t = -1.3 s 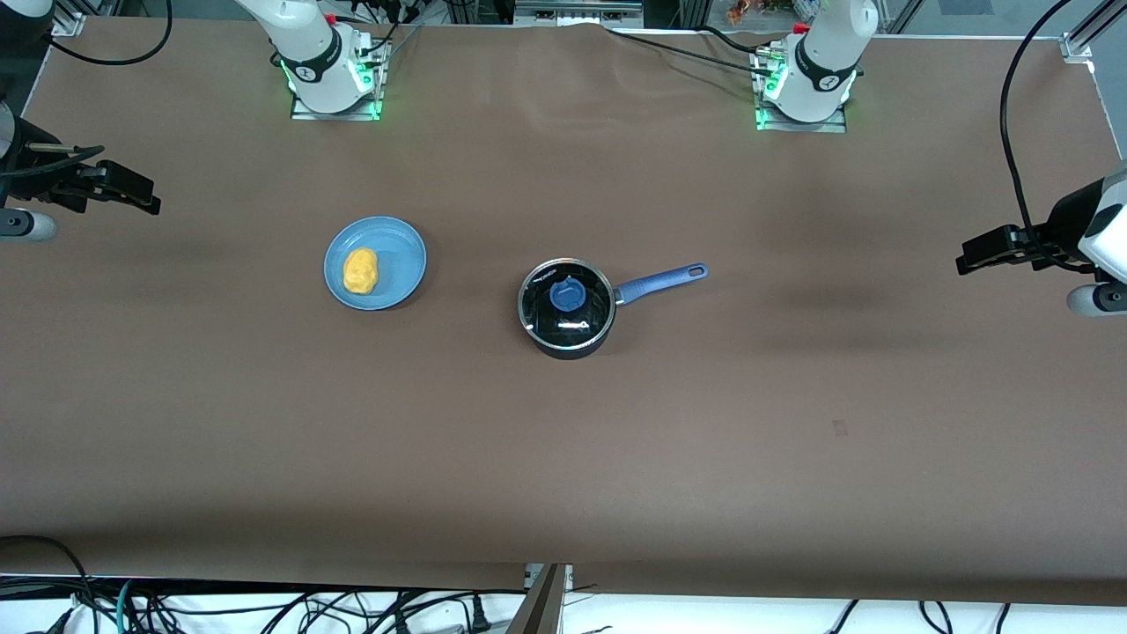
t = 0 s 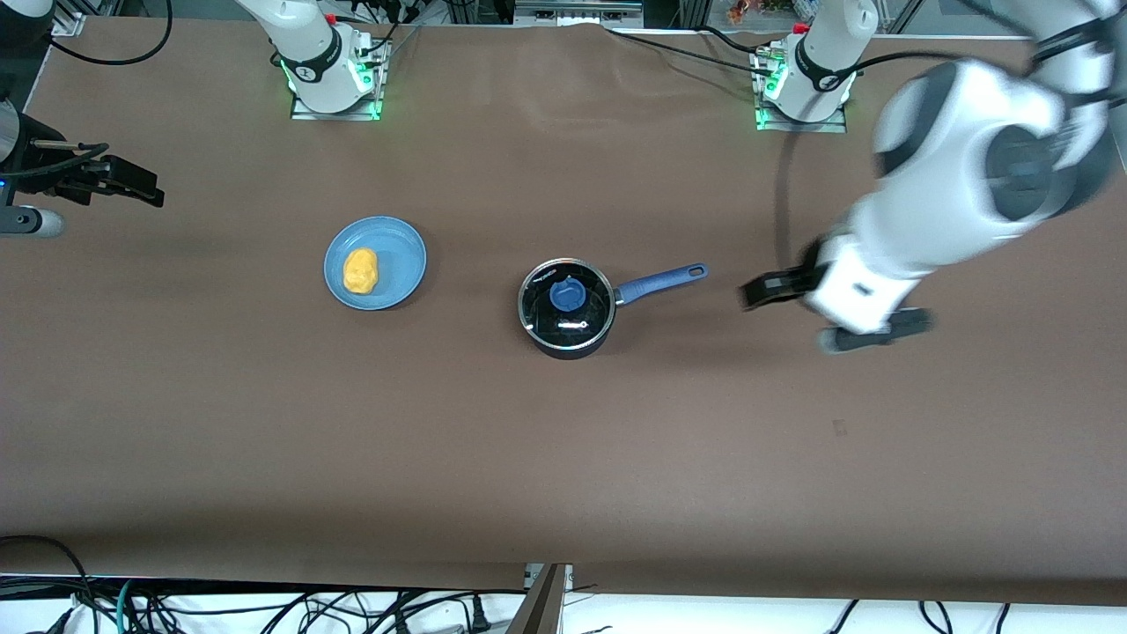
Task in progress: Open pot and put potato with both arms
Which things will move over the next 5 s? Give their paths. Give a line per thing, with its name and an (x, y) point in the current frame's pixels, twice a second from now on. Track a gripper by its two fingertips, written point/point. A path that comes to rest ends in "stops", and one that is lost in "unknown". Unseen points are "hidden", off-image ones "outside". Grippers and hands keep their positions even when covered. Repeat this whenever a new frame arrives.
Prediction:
glass lid with blue knob: (567, 303) (567, 303) (567, 303) (567, 303) (567, 303) (567, 303) (582, 321) (723, 358) (820, 356) (871, 351) (865, 347)
robot's left gripper: (741, 305)/(798, 292) (601, 325)/(649, 303) (562, 316)/(607, 294) (549, 314)/(593, 293) (551, 312)/(586, 295) (553, 313)/(583, 298) (567, 327)/(599, 312) (712, 364)/(750, 360) (840, 358)/(876, 363) (863, 353)/(895, 361) (855, 346)/(888, 353)
robot's right gripper: (93, 198)/(160, 200) (95, 195)/(161, 197) (94, 195)/(161, 197) (94, 195)/(160, 197) (94, 195)/(161, 197) (95, 195)/(162, 197) (114, 206)/(181, 205) (199, 224)/(262, 219) (275, 256)/(328, 254) (320, 273)/(367, 272) (339, 276)/(382, 275)

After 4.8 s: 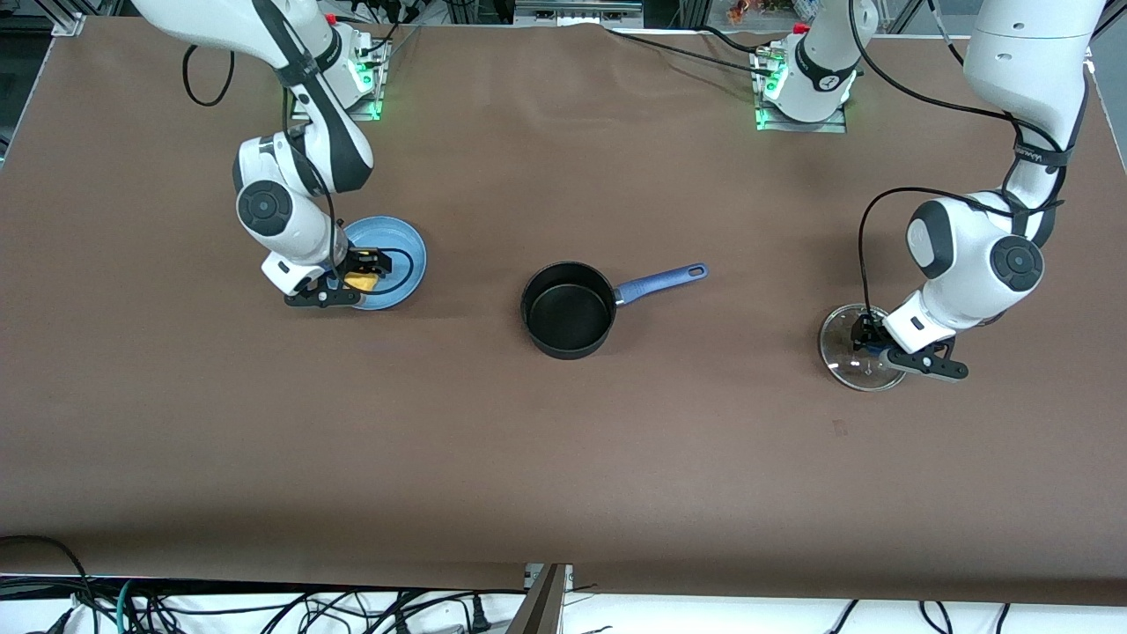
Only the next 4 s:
yellow potato: (359, 271) (363, 269) (370, 270) (417, 276) (486, 290) (554, 305) (568, 308) stops
robot's left gripper: (856, 348)/(888, 355) (857, 343)/(903, 353) (901, 317)/(955, 324) (944, 262)/(1008, 262) (955, 250)/(1024, 253) (946, 249)/(1015, 246) stops
robot's right gripper: (335, 276)/(380, 274) (350, 276)/(379, 275) (343, 275)/(376, 273) (411, 275)/(444, 283) (527, 289)/(555, 304) (550, 306)/(576, 320) (549, 304)/(586, 321) (528, 293)/(574, 314) (384, 275)/(445, 289)

